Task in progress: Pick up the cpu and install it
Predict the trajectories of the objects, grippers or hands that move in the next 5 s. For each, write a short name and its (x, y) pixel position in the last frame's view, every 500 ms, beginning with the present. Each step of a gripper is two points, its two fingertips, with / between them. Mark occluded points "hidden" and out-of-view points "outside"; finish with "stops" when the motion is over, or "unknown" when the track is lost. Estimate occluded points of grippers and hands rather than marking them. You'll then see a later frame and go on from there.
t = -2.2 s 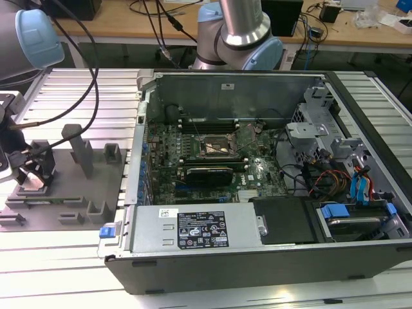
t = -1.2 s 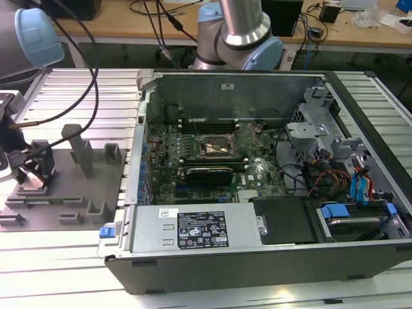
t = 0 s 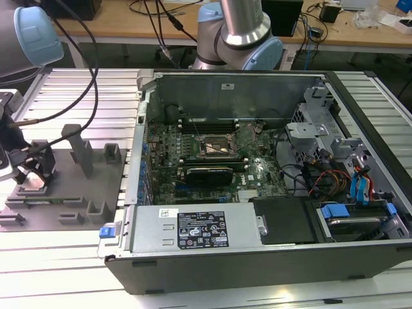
silver square CPU: (33, 182) (33, 182) (33, 182) (33, 181) (33, 181) (28, 175) (23, 171) (19, 166) (15, 161) (12, 158) (9, 155)
gripper: (52, 182)/(27, 183) (52, 183)/(28, 183) (52, 183)/(28, 183) (51, 183)/(30, 183) (49, 181)/(28, 182) (46, 177)/(25, 177) (42, 172)/(20, 172) (39, 167)/(16, 167) (36, 162)/(12, 162) (34, 160)/(10, 160) (31, 156)/(7, 156)

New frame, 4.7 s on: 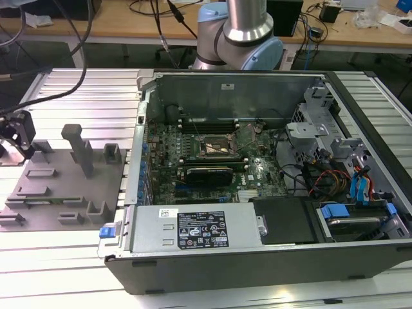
silver square CPU: (10, 156) (8, 154) (6, 151) (4, 147) (2, 140) (0, 132) hidden hidden hidden hidden hidden
gripper: (32, 158)/(9, 158) (30, 155)/(6, 155) (28, 152)/(4, 152) (25, 148)/(1, 148) (23, 143)/outside (17, 135)/outside (12, 127)/outside (7, 119)/outside (3, 112)/outside outside outside

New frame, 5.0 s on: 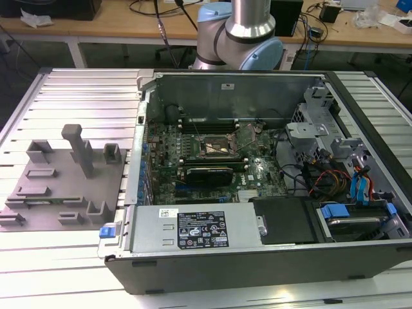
silver square CPU: hidden hidden hidden hidden hidden hidden (0, 92) (6, 92) (14, 92) (23, 92) (31, 92)
gripper: outside outside outside (3, 97)/outside (10, 97)/outside (16, 97)/outside (24, 97)/outside (33, 97)/(3, 97) (39, 97)/(10, 97) (48, 97)/(19, 97) (57, 96)/(28, 97)

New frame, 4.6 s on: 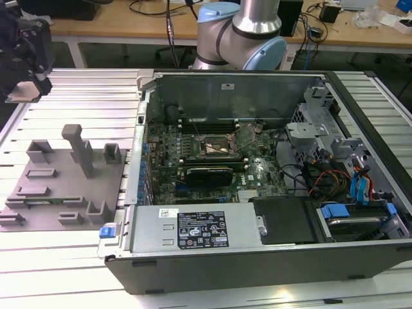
silver square CPU: (24, 92) (33, 92) (41, 92) (51, 92) (61, 92) (71, 92) (82, 92) (96, 92) (111, 92) (121, 91) (131, 91)
gripper: (49, 97)/(20, 97) (59, 96)/(30, 97) (67, 96)/(38, 97) (75, 96)/(46, 97) (83, 96)/(55, 97) (92, 96)/(63, 97) (103, 96)/(74, 97) (116, 96)/(88, 96) (131, 96)/(102, 96) (140, 96)/(112, 96) (149, 96)/(121, 96)

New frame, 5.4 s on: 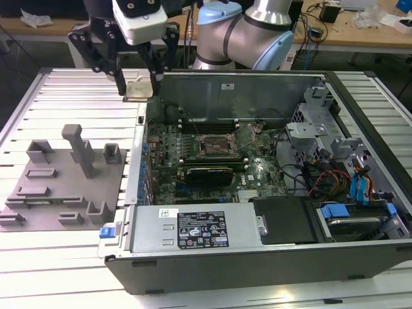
silver square CPU: (138, 91) (148, 91) (160, 91) (168, 91) (177, 91) (187, 91) (194, 91) (196, 96) (196, 102) (196, 109) (197, 115)
gripper: (157, 95)/(129, 96) (167, 95)/(139, 96) (177, 95)/(149, 96) (185, 95)/(157, 96) (194, 95)/(167, 96) (203, 95)/(176, 96) (210, 95)/(183, 95) (210, 98)/(183, 99) (210, 104)/(184, 104) (210, 112)/(184, 112) (211, 117)/(186, 117)

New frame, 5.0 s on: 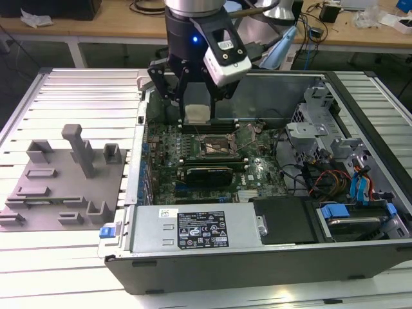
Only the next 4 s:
silver square CPU: (197, 115) (201, 119) (205, 122) (210, 122) (216, 123) (220, 124) stops
gripper: (211, 117)/(186, 117) (214, 122)/(189, 122) (217, 124)/(193, 125) (223, 123)/(199, 124) (228, 124)/(205, 125) (232, 126)/(210, 127) stops

